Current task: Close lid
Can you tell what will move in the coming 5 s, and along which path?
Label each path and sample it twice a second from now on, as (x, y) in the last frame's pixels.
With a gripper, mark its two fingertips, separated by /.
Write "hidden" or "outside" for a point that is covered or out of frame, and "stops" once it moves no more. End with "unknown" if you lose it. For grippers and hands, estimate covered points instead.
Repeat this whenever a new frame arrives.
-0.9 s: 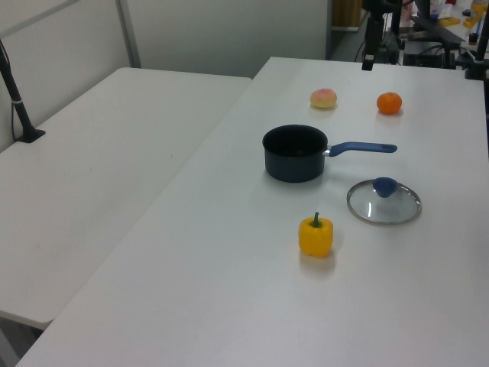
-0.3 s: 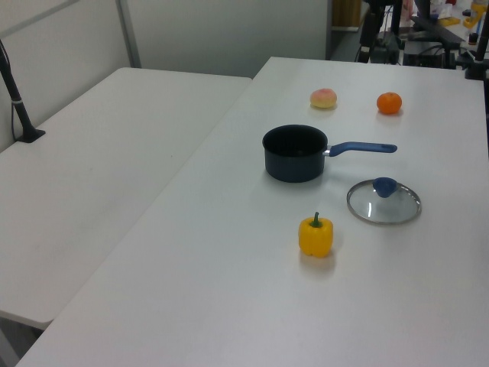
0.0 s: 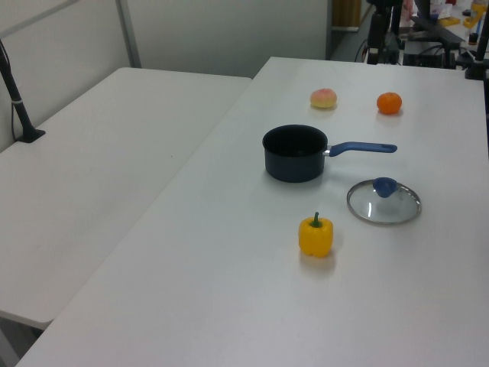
glass lid with blue knob: (384, 201) (384, 201) (384, 201) (384, 201) (384, 201) (384, 201) (384, 198) (395, 204) (391, 184) (365, 142) (340, 115)
gripper: (376, 52)/(370, 64) (396, 63)/(392, 75) (411, 99)/(412, 114) (398, 147)/(398, 166) (394, 171)/(391, 194) (387, 175)/(383, 197) (385, 182)/(382, 197) (395, 186)/(393, 203) (391, 167)/(390, 184) (368, 124)/(365, 140) (342, 95)/(340, 109)

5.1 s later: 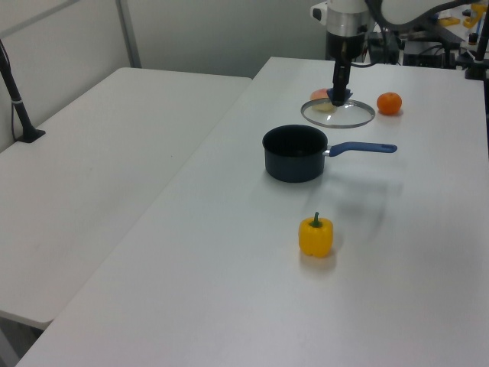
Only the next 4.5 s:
glass lid with blue knob: (338, 112) (321, 119) (306, 131) (300, 136) (296, 139) stops
gripper: (340, 95)/(338, 108) (321, 103)/(321, 116) (305, 115)/(306, 129) (297, 122)/(298, 136) (295, 124)/(296, 138) (294, 124)/(295, 138) (292, 109)/(293, 132) (323, 77)/(317, 96) (379, 42)/(365, 54) (380, 43)/(369, 53)

